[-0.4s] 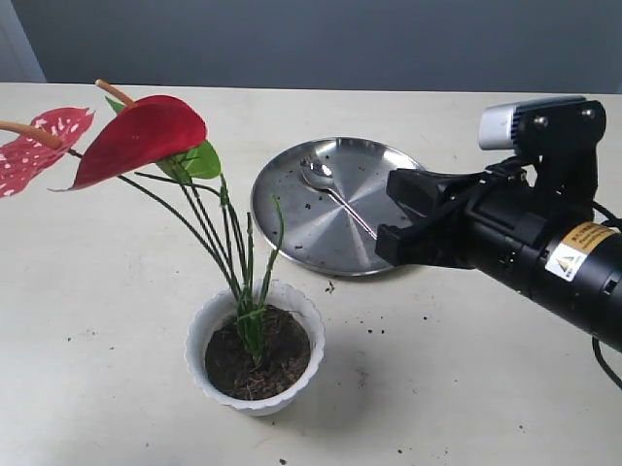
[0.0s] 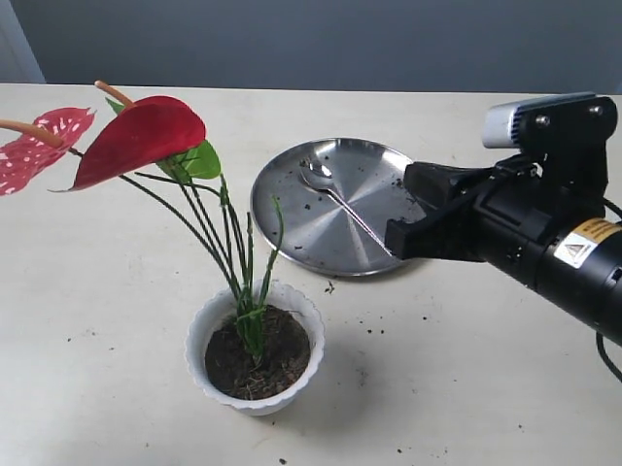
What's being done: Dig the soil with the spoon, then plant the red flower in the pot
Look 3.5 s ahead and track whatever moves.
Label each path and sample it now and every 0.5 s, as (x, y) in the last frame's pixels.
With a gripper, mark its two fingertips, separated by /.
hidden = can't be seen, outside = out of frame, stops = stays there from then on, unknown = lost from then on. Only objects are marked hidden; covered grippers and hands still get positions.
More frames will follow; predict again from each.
robot's right gripper: (410, 173)/(410, 173) outside outside outside stops

